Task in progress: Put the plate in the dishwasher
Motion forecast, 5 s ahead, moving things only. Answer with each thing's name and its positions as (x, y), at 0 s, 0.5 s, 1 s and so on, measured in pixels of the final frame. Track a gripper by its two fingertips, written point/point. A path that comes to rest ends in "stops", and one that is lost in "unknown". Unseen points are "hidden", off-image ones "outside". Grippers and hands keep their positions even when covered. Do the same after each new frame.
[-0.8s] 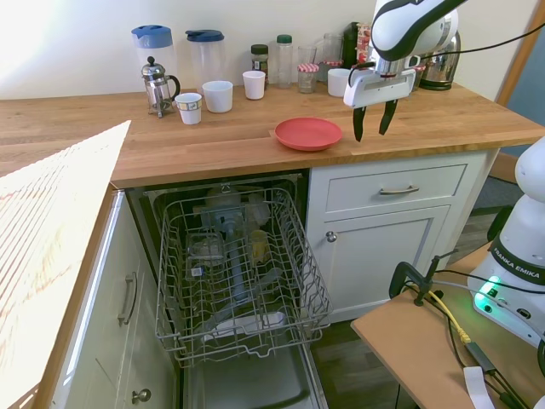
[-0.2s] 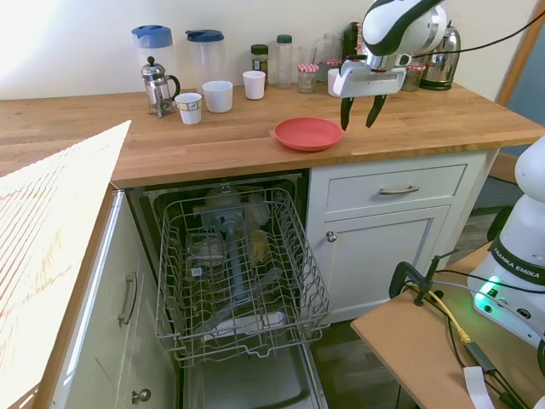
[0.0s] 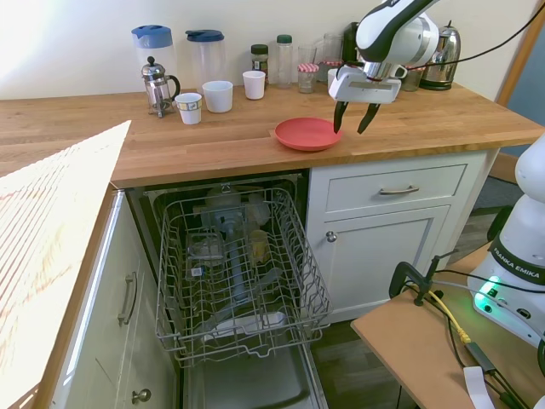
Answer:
red plate: (308, 134) (308, 134) (306, 134) (300, 135) (295, 135) (295, 129) (245, 115) (189, 159) (209, 211) hidden hidden
gripper: (361, 130)/(338, 131) (346, 127)/(325, 123) (340, 129)/(319, 125) (331, 133)/(321, 131) (327, 135)/(324, 134) (324, 122)/(324, 122) (276, 74)/(276, 74) (202, 103)/(202, 103) (200, 163)/(200, 163) (197, 213)/(197, 213) (201, 233)/(201, 233)

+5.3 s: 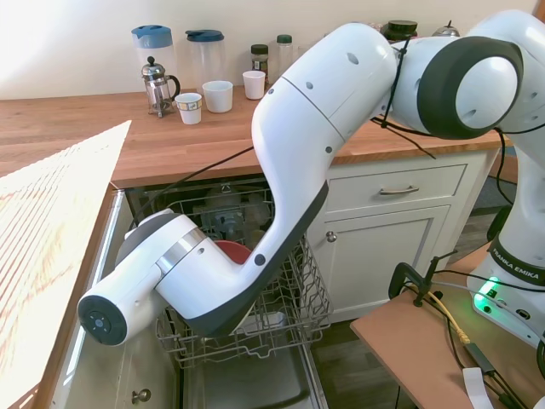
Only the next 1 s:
red plate: (223, 268) (235, 288) (225, 295)
gripper: (203, 246)/(203, 246) (213, 266)/(213, 266) (218, 269)/(220, 275)

